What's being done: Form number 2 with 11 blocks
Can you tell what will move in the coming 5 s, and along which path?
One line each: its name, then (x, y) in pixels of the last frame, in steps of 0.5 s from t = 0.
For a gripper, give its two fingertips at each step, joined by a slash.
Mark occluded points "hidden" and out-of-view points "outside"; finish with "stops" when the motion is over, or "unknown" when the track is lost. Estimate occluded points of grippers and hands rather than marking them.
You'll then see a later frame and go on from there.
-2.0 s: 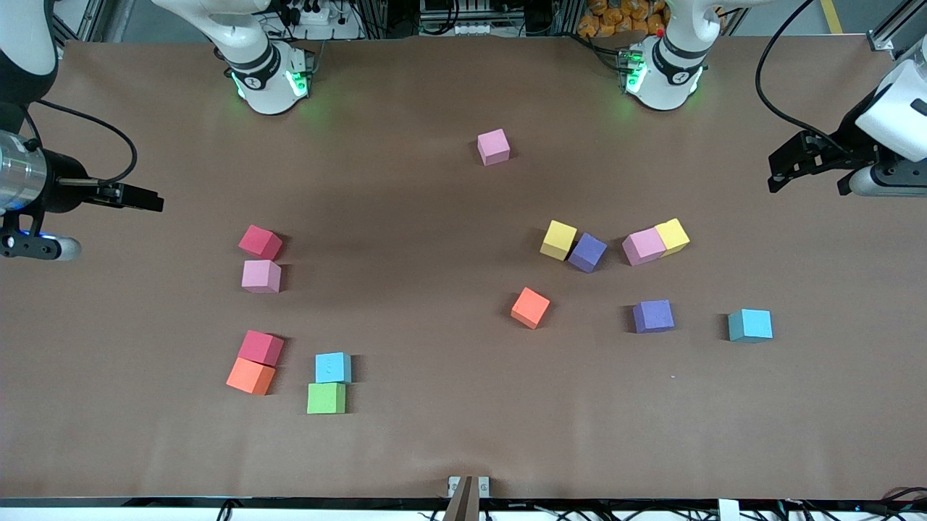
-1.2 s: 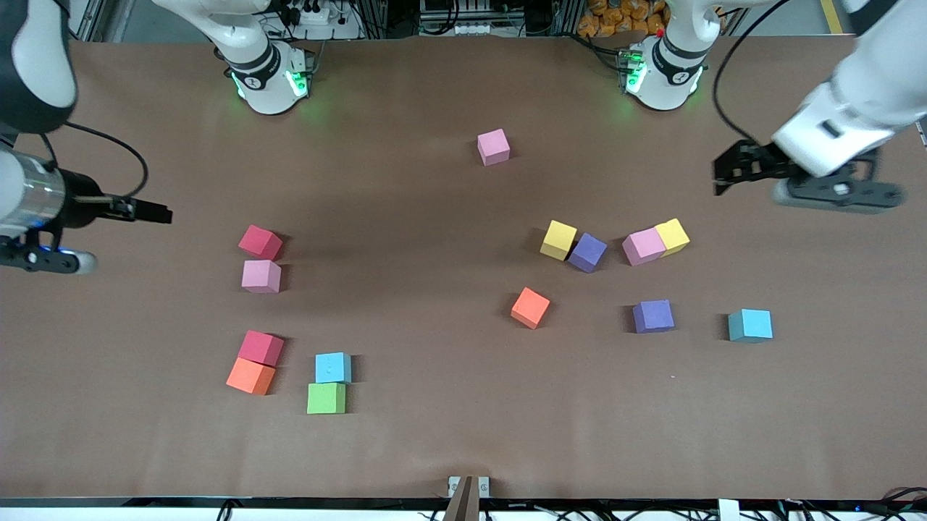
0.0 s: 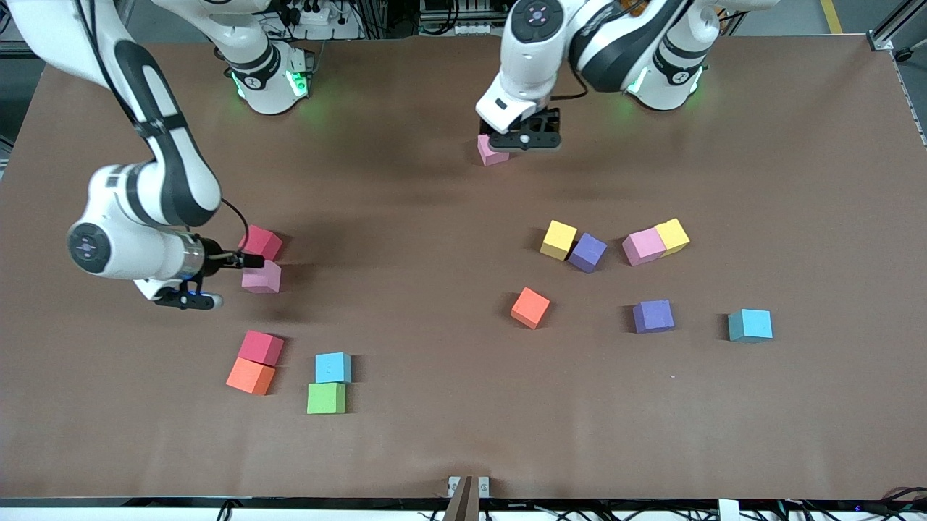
pink cube: (261, 276) (261, 276) (261, 277) (272, 280) (282, 283) (321, 274) (361, 255) (363, 255) (359, 255) (360, 247) (401, 226)
robot's left gripper: (495, 140)/(537, 140) (480, 128)/(518, 126) (481, 147)/(517, 142) (476, 149)/(511, 143) (476, 152)/(510, 146) (481, 153)/(503, 151) (475, 150)/(495, 150) (470, 149)/(490, 150) (466, 151)/(491, 152) (462, 163)/(498, 162) (507, 194)/(548, 192)
robot's right gripper: (225, 260)/(261, 263) (240, 272)/(275, 275) (248, 273)/(277, 276) (259, 277)/(280, 278) (269, 281)/(292, 279) (309, 269)/(332, 264) (346, 253)/(369, 244) (352, 250)/(374, 241) (343, 252)/(366, 243) (343, 252)/(364, 239) (386, 239)/(398, 218)

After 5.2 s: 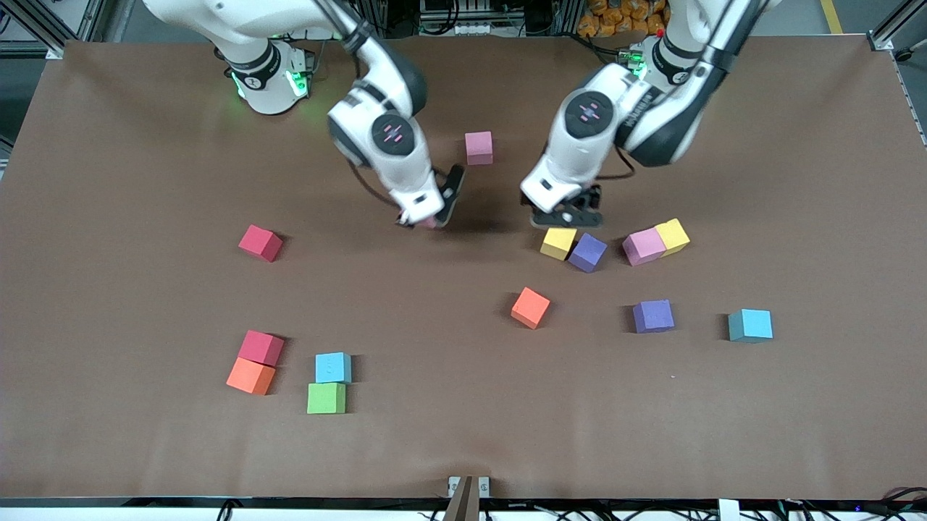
pink cube: (429, 214) (431, 184) (431, 171) (437, 159) (441, 156) (445, 153) (449, 152) stops
robot's left gripper: (533, 209)/(574, 210) (571, 233)/(612, 230) (577, 243)/(609, 221) (574, 247)/(594, 215) (568, 245)/(582, 212) (560, 245)/(573, 212) (558, 244)/(571, 211) (556, 248)/(568, 216) stops
robot's right gripper: (413, 221)/(421, 200) (423, 194)/(426, 173) (427, 181)/(427, 161) (432, 170)/(432, 151) (436, 167)/(437, 149) (439, 164)/(441, 146) (443, 161)/(445, 143) (449, 162)/(451, 144) (450, 162)/(452, 143) (456, 165)/(459, 136) (456, 159)/(459, 129)

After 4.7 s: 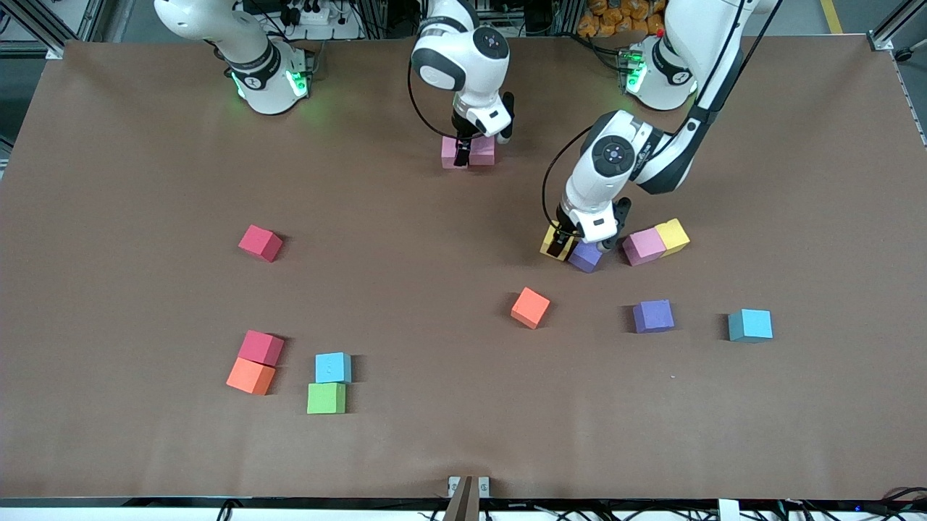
yellow cube: (558, 240) (557, 239) (544, 234) (531, 229) (522, 218) (514, 206) (520, 194) (518, 186) (516, 185) (514, 179) (514, 173)
robot's left gripper: (552, 251)/(565, 220) (549, 246)/(562, 226) (541, 241)/(556, 229) (521, 229)/(542, 224) (507, 211)/(529, 214) (498, 193)/(516, 203) (514, 181)/(529, 195) (507, 166)/(520, 181) (511, 174)/(523, 189) (512, 167)/(520, 184) (513, 164)/(519, 181)
robot's right gripper: (457, 164)/(460, 135) (448, 161)/(452, 130) (375, 226)/(396, 195) (285, 275)/(319, 248) (258, 269)/(287, 238) (236, 259)/(261, 228) (246, 256)/(267, 225) (258, 260)/(276, 229) (251, 262)/(269, 231) stops

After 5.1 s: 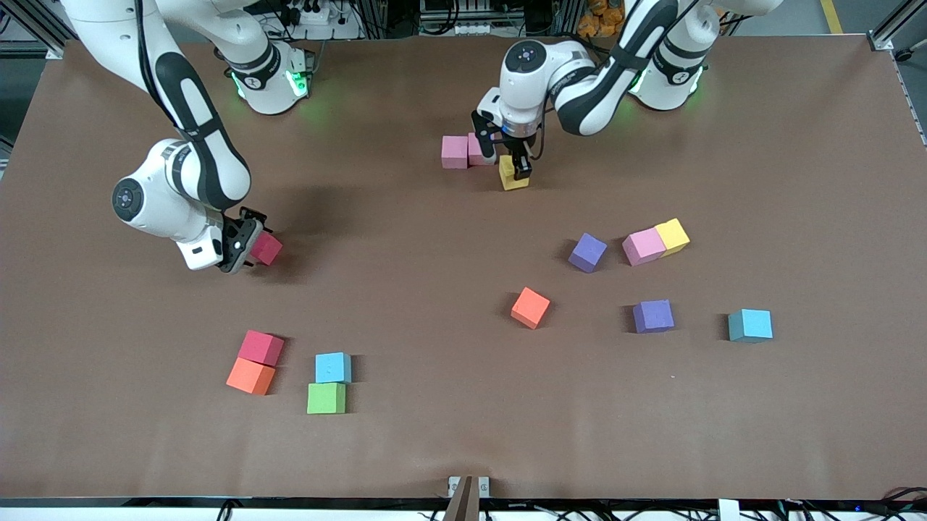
yellow cube: (514, 172) (514, 166) (513, 162) (512, 158) (509, 154) stops
red cube: (262, 247) (262, 249) (263, 256) (282, 256) (325, 247) (358, 239) (381, 231) (397, 226) hidden hidden (441, 220)
robot's left gripper: (512, 161)/(517, 178) (512, 154)/(517, 172) (513, 151)/(516, 168) (510, 146)/(513, 163) (508, 143)/(510, 160) (508, 141)/(509, 158) (508, 141)/(508, 157) (507, 137)/(508, 160) (506, 133)/(507, 162) stops
robot's right gripper: (250, 262)/(268, 232) (254, 260)/(268, 234) (257, 262)/(267, 244) (271, 264)/(283, 246) (317, 252)/(332, 237) (350, 242)/(368, 229) (372, 234)/(391, 223) (389, 229)/(409, 220) (405, 222)/(426, 216) (421, 220)/(441, 216) (432, 220)/(453, 218)

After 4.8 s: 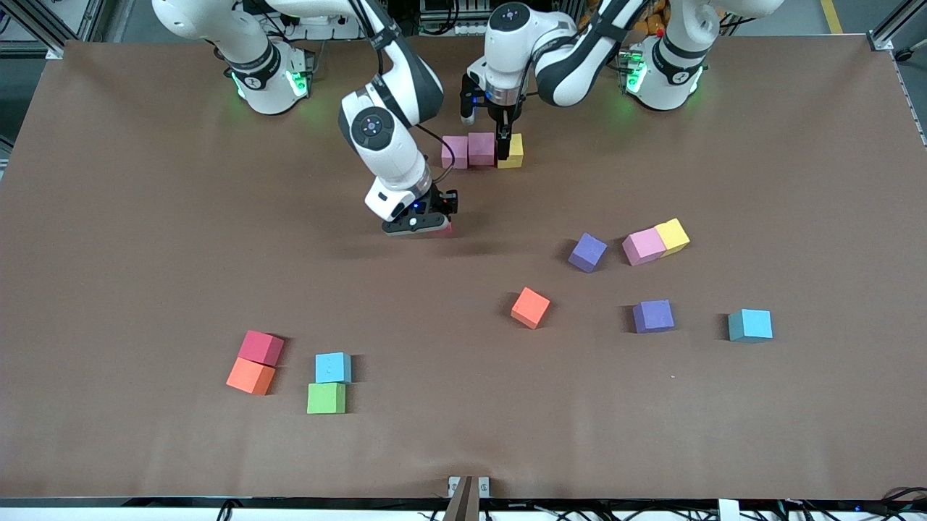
red cube: (437, 221) (449, 216) (474, 198) (498, 199) (506, 189) (511, 179) stops
robot's left gripper: (502, 129)/(502, 158) (513, 129)/(522, 158) (551, 157)/(575, 185) (598, 206)/(632, 234) (592, 222)/(627, 246) (592, 223)/(629, 243) (589, 222)/(626, 242) (586, 226)/(622, 246) (575, 227)/(609, 248) (573, 230)/(606, 250) (572, 238)/(605, 257)
robot's right gripper: (427, 221)/(448, 218) (438, 218)/(459, 216) (465, 198)/(486, 197) (488, 202)/(508, 199) (497, 192)/(517, 190) (503, 180)/(522, 177) (502, 178)/(521, 175) (502, 177)/(521, 174) (500, 176)/(522, 173) (491, 175)/(525, 172) (479, 191)/(516, 188)

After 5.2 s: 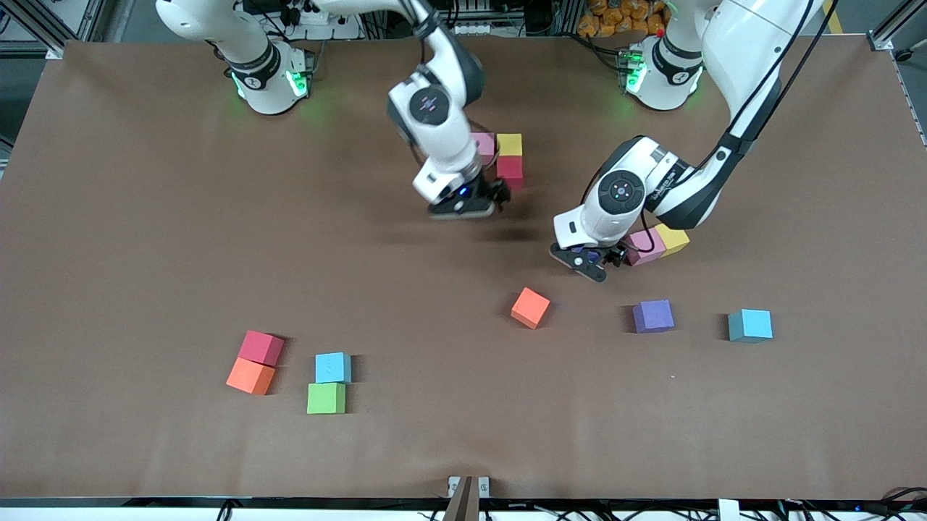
purple cube: (587, 252) (587, 252) hidden hidden hidden (523, 219) (520, 215) (517, 211) hidden hidden hidden
light blue cube: (333, 368) (333, 368) (333, 368) (333, 368) (333, 368) (333, 368) (337, 368) (349, 363) (367, 351) hidden hidden
robot's left gripper: (570, 240)/(603, 260) (568, 242)/(602, 259) (573, 251)/(595, 258) (538, 236)/(561, 237) (521, 222)/(542, 218) (513, 218)/(535, 213) (507, 213)/(528, 208) (500, 204)/(521, 200) stops
robot's right gripper: (462, 211)/(500, 208) (404, 265)/(443, 264) (342, 304)/(383, 299) (309, 336)/(351, 330) (318, 360)/(359, 354) (306, 372)/(347, 363) (319, 375)/(358, 368) (330, 375)/(354, 371) (349, 360)/(373, 355) (389, 323)/(411, 317) (400, 299)/(422, 292)

